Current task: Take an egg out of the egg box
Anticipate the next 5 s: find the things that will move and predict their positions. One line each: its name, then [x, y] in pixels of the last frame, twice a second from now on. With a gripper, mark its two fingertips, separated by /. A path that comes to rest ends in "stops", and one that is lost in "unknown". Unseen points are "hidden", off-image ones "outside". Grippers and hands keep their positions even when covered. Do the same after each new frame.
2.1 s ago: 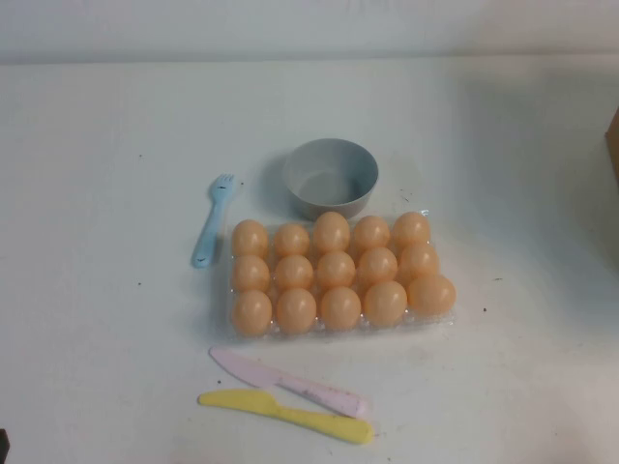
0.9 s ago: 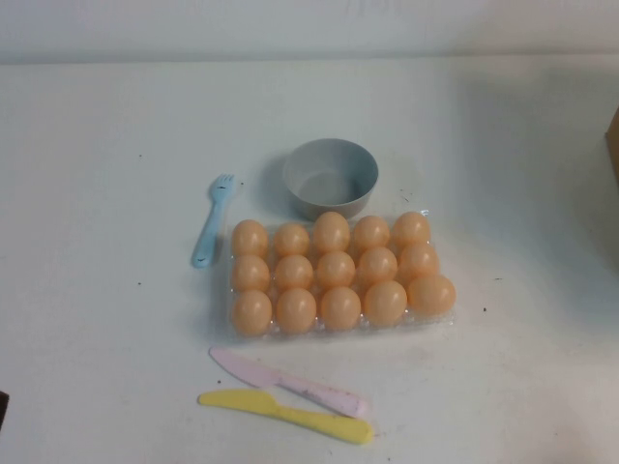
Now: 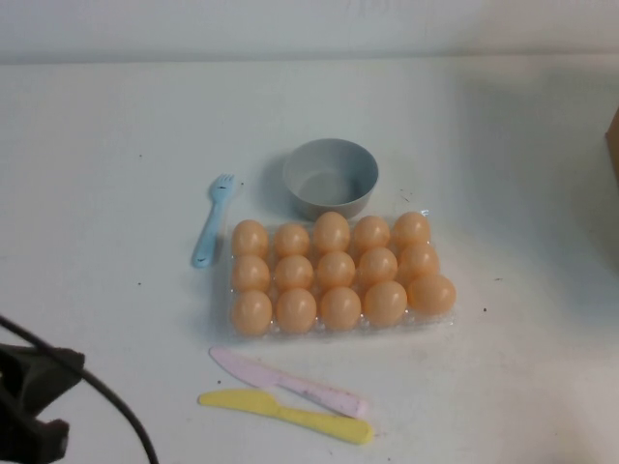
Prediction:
brown egg: [251, 313] [251, 313] [251, 313] [251, 313] [251, 313] [251, 313] [251, 313] [251, 313] [251, 310] [250, 306] [262, 285]
robot's left gripper: [74, 366]/[74, 366] [158, 314]/[158, 314] [201, 296]/[224, 318] [208, 276]/[242, 307] [227, 299]/[256, 332] [232, 296]/[260, 330] [230, 303]/[257, 338] [229, 297]/[256, 326] [232, 297]/[258, 325] [236, 298]/[256, 319] [240, 287]/[260, 309]

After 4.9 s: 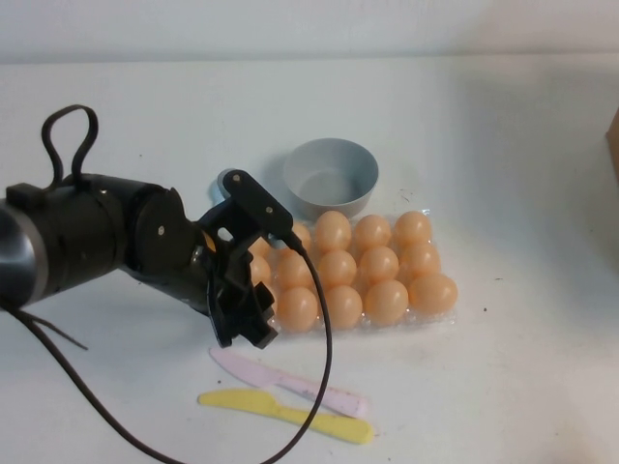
brown egg: [254, 304] [291, 210] [328, 116] hidden [329, 188] [332, 194] stops
robot's left gripper: [242, 294]/[262, 316] [242, 221]/[265, 243] [314, 118]/[338, 133] [313, 142]/[344, 159] [288, 115]/[297, 120] [64, 261]/[64, 261] outside outside outside outside outside

